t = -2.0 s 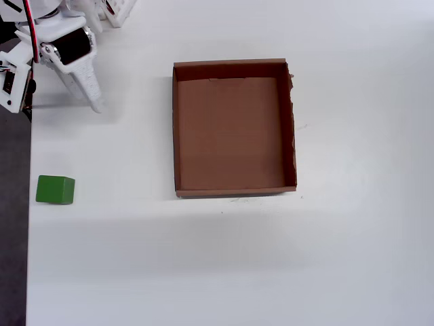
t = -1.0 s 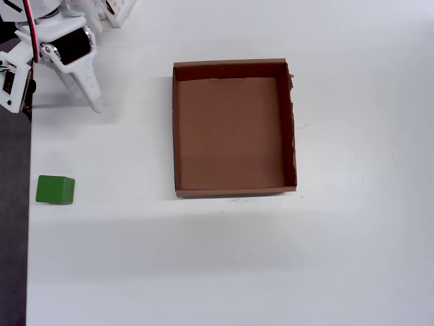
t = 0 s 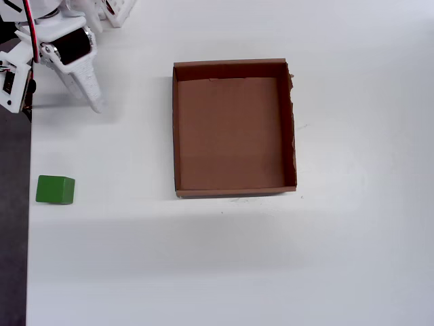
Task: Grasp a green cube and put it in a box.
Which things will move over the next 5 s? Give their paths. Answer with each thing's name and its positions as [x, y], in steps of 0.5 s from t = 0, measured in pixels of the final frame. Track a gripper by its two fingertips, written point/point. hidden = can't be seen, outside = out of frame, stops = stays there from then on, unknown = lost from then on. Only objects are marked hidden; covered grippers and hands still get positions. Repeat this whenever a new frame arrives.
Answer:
green cube: [56, 190] [56, 190] [56, 190] [56, 190] [56, 190] [56, 190] [56, 190] [56, 190] [56, 190] [59, 189] [71, 183]
white robot gripper: [100, 112]/[97, 109] [97, 111]/[95, 110] [94, 111]/[92, 110] [85, 128]/[83, 128] [78, 156]/[75, 154] [83, 168]/[72, 166] [76, 179]/[60, 174] [72, 197]/[52, 187] [79, 197]/[53, 188] [78, 194]/[55, 187] [89, 186]/[66, 181]

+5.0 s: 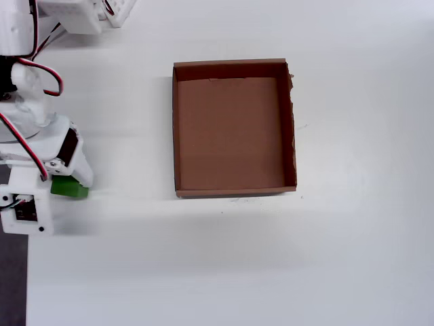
green cube: [71, 183] [148, 143] hidden hidden hidden hidden [229, 121] stops
white robot gripper: [89, 186]/[66, 181] [164, 142]/[141, 145] [232, 109]/[209, 119] [242, 115]/[217, 125] [228, 117]/[204, 126] [154, 124]/[141, 129] [94, 128]/[90, 129] [94, 121]/[91, 121] [94, 114]/[91, 112] stops

